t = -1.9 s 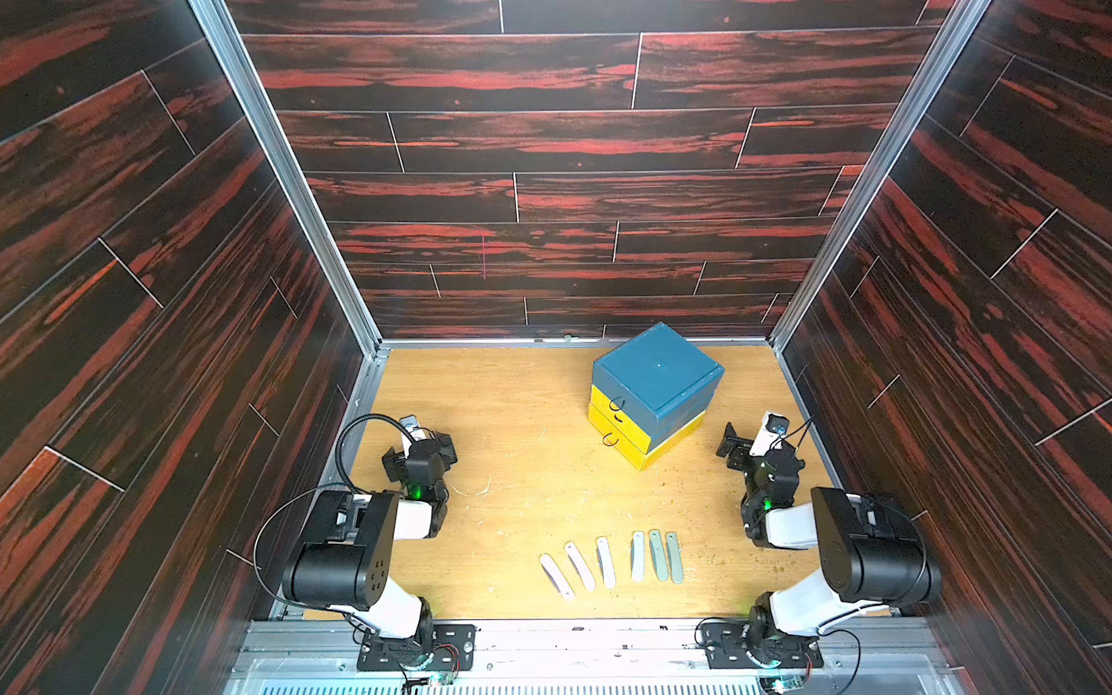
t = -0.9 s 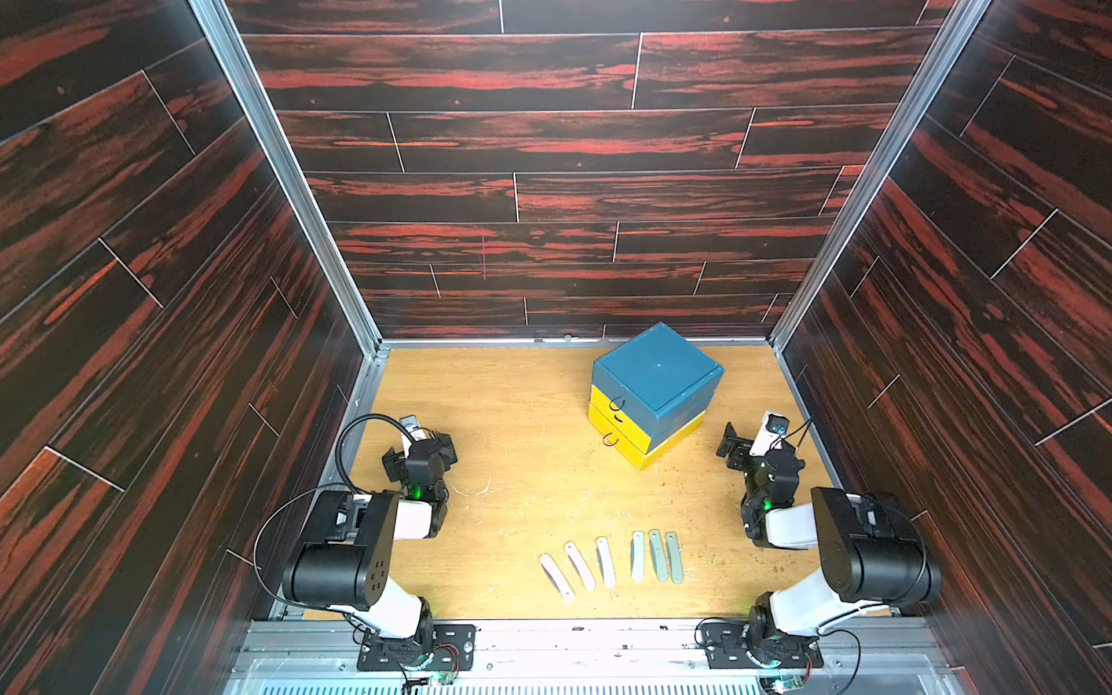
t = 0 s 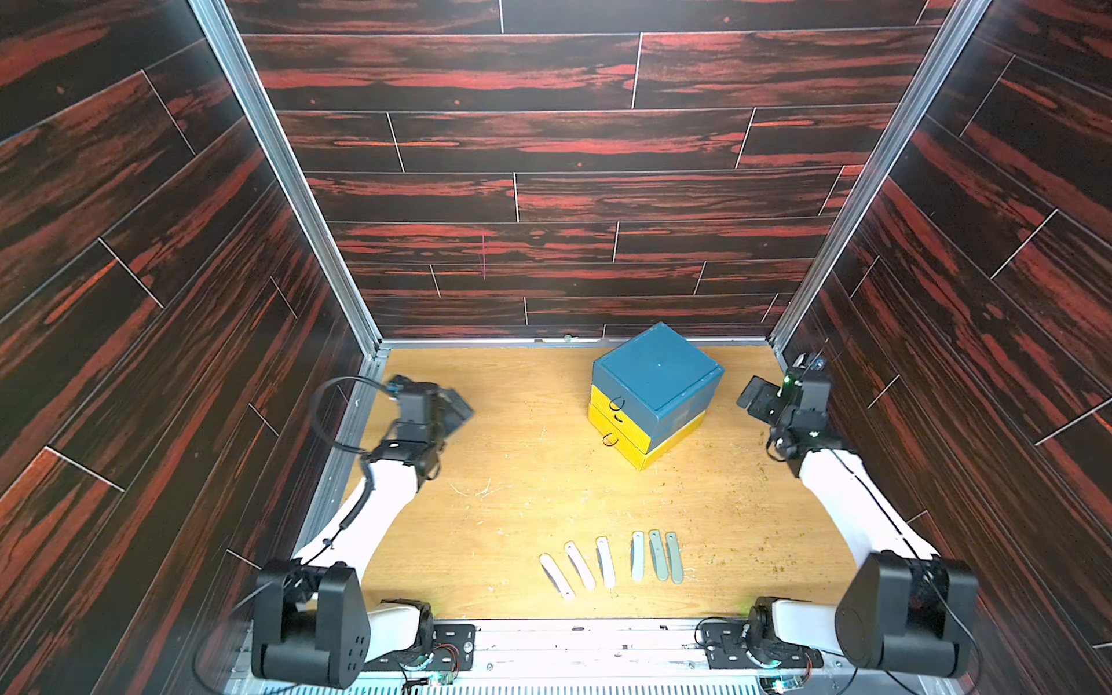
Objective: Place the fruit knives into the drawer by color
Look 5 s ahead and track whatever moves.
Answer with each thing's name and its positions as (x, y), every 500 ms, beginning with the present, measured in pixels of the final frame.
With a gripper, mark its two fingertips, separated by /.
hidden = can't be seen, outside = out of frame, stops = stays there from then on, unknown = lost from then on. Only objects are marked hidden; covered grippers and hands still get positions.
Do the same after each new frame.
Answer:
teal drawer: (646, 386) (646, 386) (646, 386) (646, 386) (646, 386) (645, 387) (628, 399) (616, 407) stops
left gripper: (436, 401)/(445, 408) (530, 398)/(537, 407) (591, 389)/(596, 398) (608, 395)/(613, 404) (615, 402)/(619, 408) (614, 406)/(617, 410) (598, 417)/(602, 421) (585, 426)/(589, 430) (578, 425)/(584, 432) (562, 435)/(571, 442) (521, 483)/(537, 479)
right gripper: (754, 396)/(759, 405) (730, 346)/(730, 354) (693, 353)/(695, 361) (678, 356)/(680, 365) (672, 358)/(674, 367) (671, 359)/(673, 368) (669, 361)/(671, 370) (669, 361)/(671, 370) (669, 361)/(671, 370) (669, 359)/(670, 368) (668, 352)/(669, 361)

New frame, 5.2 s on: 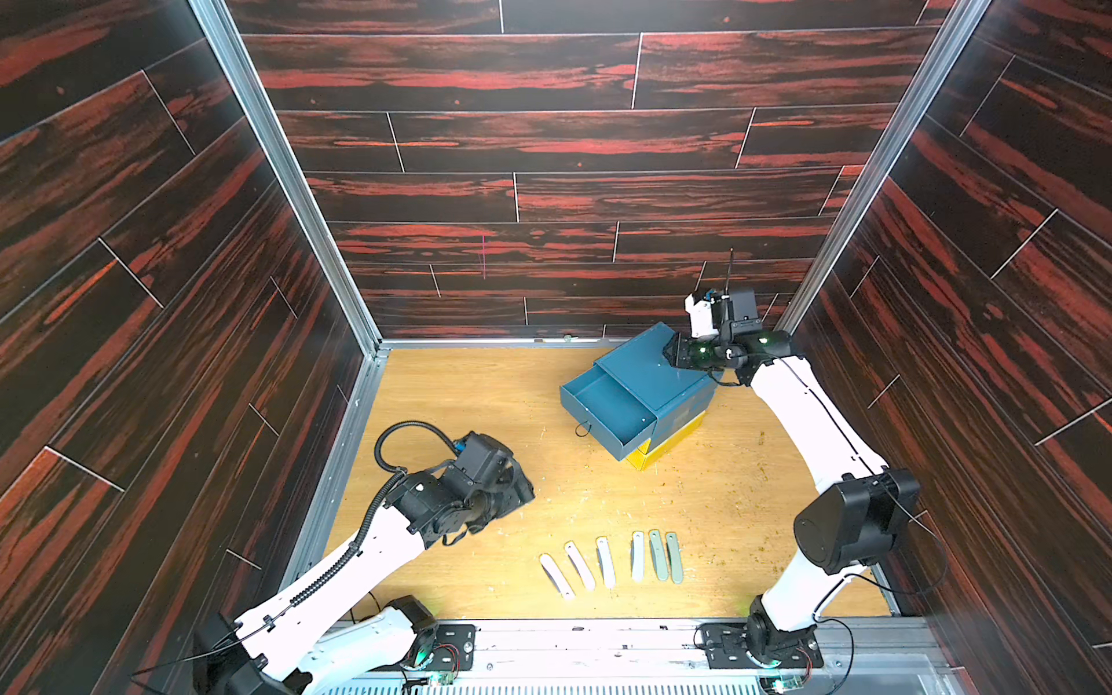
pale pink fruit knife: (556, 575) (556, 575) (556, 575) (556, 575) (556, 575) (556, 575) (556, 577) (551, 575) (545, 554) (542, 522) (542, 485)
left gripper: (504, 502)/(523, 493) (520, 543)/(545, 534) (533, 564)/(559, 555) (541, 572)/(565, 563) (543, 574)/(565, 566) (546, 579)/(566, 572) (548, 579)/(564, 574) (544, 575)/(558, 572) (538, 555)/(552, 551) (535, 525)/(548, 520) (535, 489)/(549, 484)
right gripper: (667, 349)/(669, 358) (674, 348)/(676, 356) (681, 347)/(682, 355) (685, 346)/(687, 354) (688, 345)/(689, 354) (694, 343)/(696, 352) (697, 341)/(699, 350) (698, 341)/(700, 349) (695, 342)/(697, 351) (690, 344)/(692, 353) (685, 346)/(687, 355)

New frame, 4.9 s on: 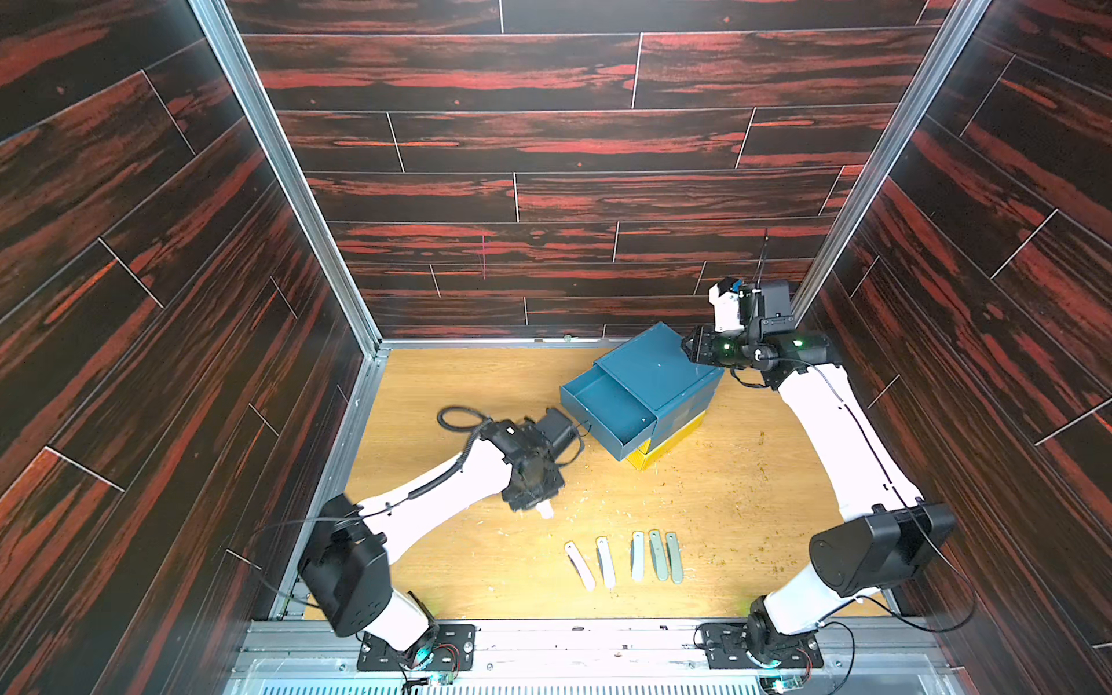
pale pink fruit knife: (539, 497) (558, 440) (599, 398) (612, 401) (609, 407) stops
left gripper: (532, 500)/(546, 495) (551, 445)/(565, 440) (592, 403)/(606, 398) (605, 405)/(619, 398) (603, 409)/(616, 404) (601, 412)/(615, 406) (601, 412)/(617, 404) (600, 412)/(620, 402) (597, 394)/(618, 385) (556, 432)/(578, 424) (544, 499)/(568, 491)

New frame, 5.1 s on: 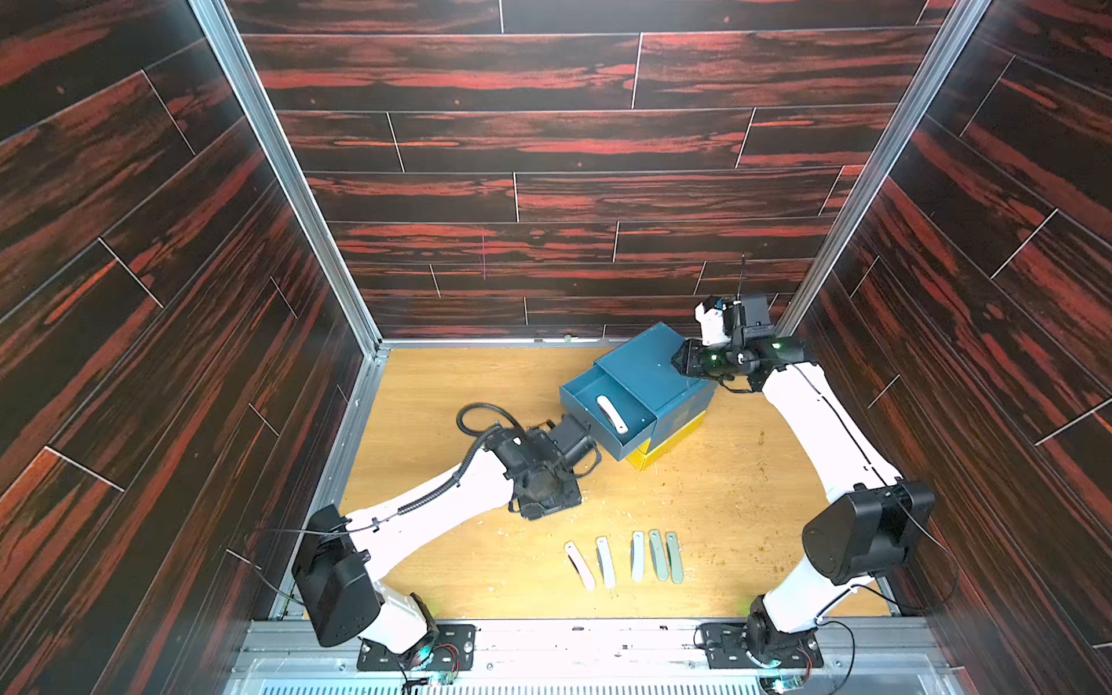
pale pink fruit knife: (579, 565) (579, 565) (579, 565) (579, 565) (579, 567) (577, 569) (573, 571) (563, 564) (553, 536) (544, 496) (551, 458)
left gripper: (544, 513)/(568, 506) (553, 535)/(576, 528) (561, 558)/(584, 550) (567, 567)/(587, 559) (570, 568)/(586, 563) (570, 570)/(583, 566) (566, 573)/(580, 567) (556, 566)/(570, 561) (546, 538)/(559, 533) (537, 499)/(551, 494) (544, 461)/(558, 456)

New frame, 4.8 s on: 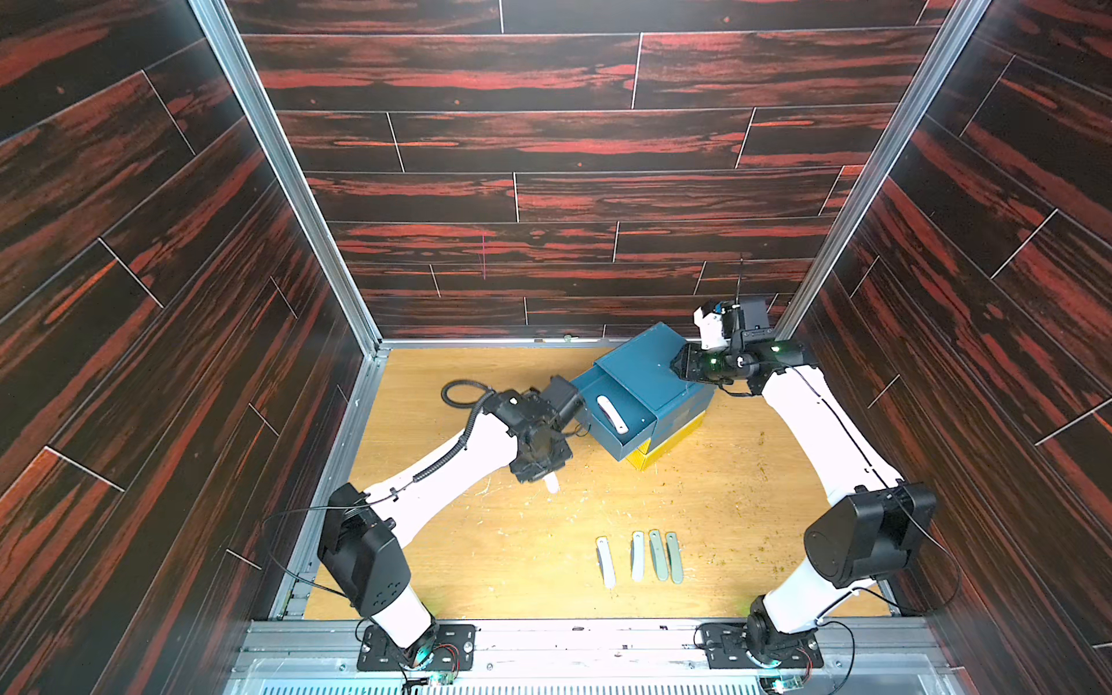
pale pink fruit knife: (546, 473) (559, 436) (588, 401) (605, 401) (612, 409) (615, 411) stops
left gripper: (539, 476)/(553, 471) (553, 440)/(566, 434) (581, 405)/(595, 400) (598, 403)/(612, 398) (605, 409)/(619, 404) (608, 411)/(622, 406) (611, 413)/(625, 408) (610, 411)/(627, 403) (601, 394)/(620, 386) (572, 401)/(592, 392) (554, 449)/(572, 439)

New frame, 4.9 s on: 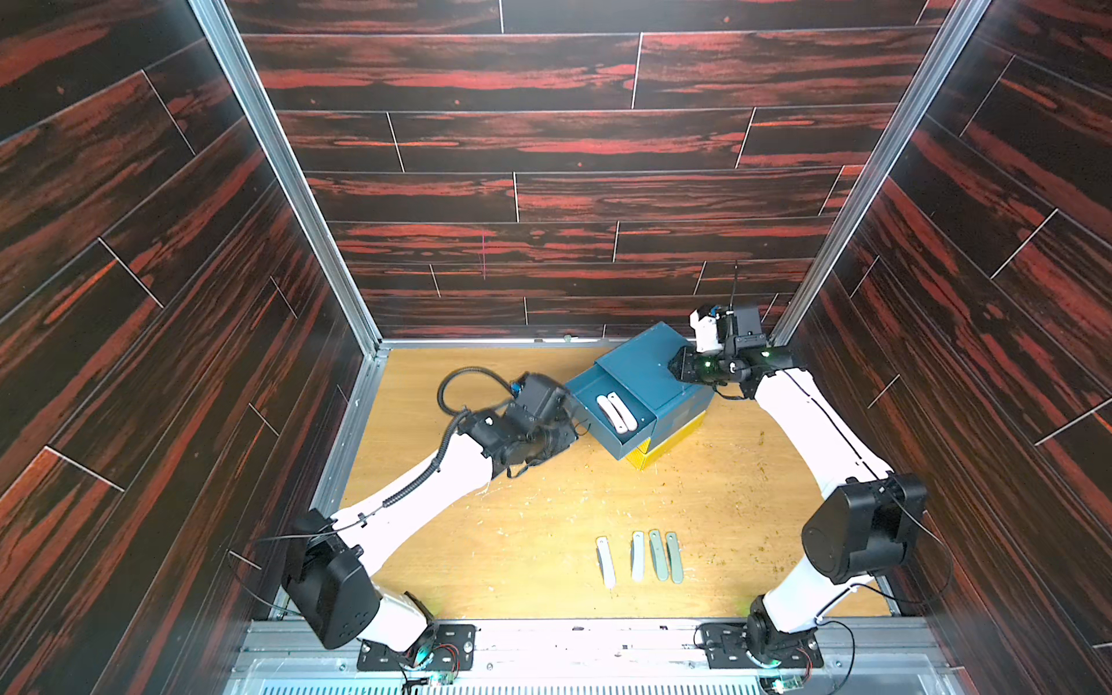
teal drawer: (615, 408) (615, 408) (625, 401) (643, 389) stops
left gripper: (549, 452)/(568, 441) (575, 438)/(586, 429) (589, 426)/(598, 419) (608, 414)/(617, 407) (613, 410)/(622, 403) (615, 408)/(624, 401) (611, 408)/(618, 406) stops

